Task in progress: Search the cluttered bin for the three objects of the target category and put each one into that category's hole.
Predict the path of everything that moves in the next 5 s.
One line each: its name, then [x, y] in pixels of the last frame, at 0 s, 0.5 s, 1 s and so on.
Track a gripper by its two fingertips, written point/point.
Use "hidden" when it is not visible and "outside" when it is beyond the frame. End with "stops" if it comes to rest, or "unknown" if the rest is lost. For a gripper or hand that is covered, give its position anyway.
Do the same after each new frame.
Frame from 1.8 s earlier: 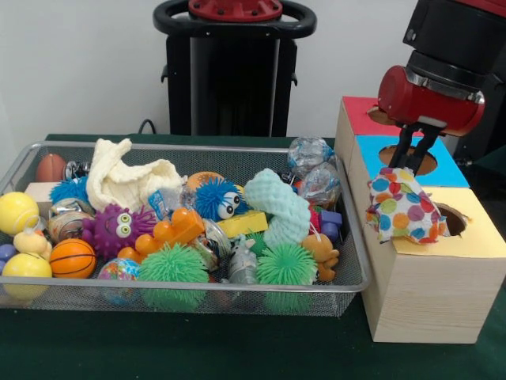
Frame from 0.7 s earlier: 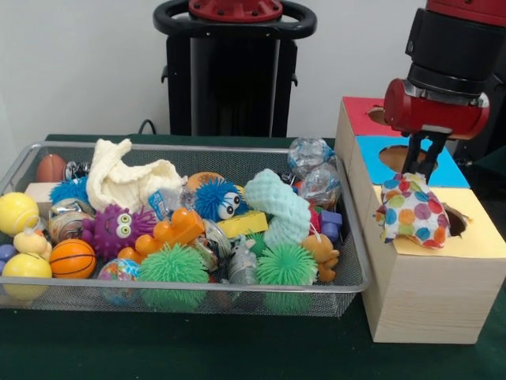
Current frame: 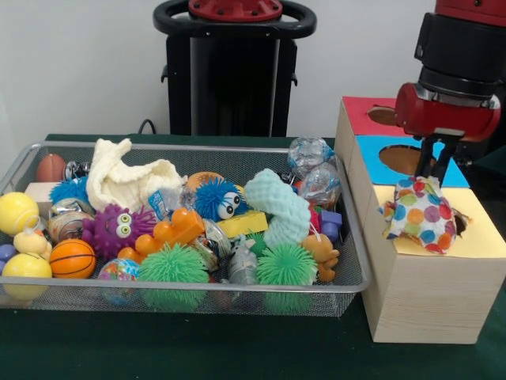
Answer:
crumpled polka-dot paper: [420, 215] [436, 220] [435, 229] [432, 228] [432, 225] [431, 223] [426, 218] [422, 213] [423, 214] [423, 212] [428, 211]
gripper: [421, 189]/[421, 189] [439, 202]/[439, 202] [439, 213]/[439, 213] [411, 253]/[411, 253] [415, 260]/[415, 260] [416, 252]/[416, 252] [412, 219]/[412, 219] [409, 207]/[408, 207] [411, 207]/[405, 208] [410, 206]/[404, 207] [368, 168]/[356, 169]

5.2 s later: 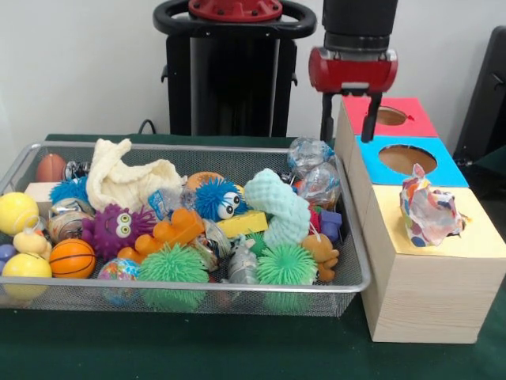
gripper: [356, 140]/[330, 140] [365, 114]/[337, 114] [377, 47]/[347, 42] outside outside [354, 8]/[354, 8] [378, 111]/[378, 111] [371, 145]/[371, 145] [352, 139]/[352, 139] [338, 131]/[338, 131] [349, 135]/[349, 135]

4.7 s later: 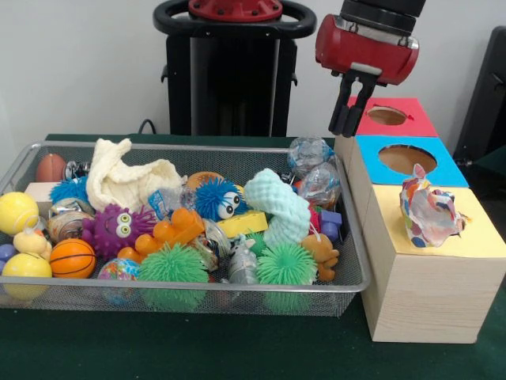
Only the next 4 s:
crumpled polka-dot paper: [430, 210] [430, 210] [430, 210] [431, 213] [433, 217] [437, 224] [438, 225] [436, 221] [416, 214]
gripper: [336, 131]/[336, 131] [360, 138]/[360, 138] [384, 144]/[384, 144] [388, 160]/[388, 160] [413, 182]/[413, 182] [445, 203]/[445, 203] [456, 219]/[456, 219] [424, 229]/[424, 229] [362, 221]/[362, 221]

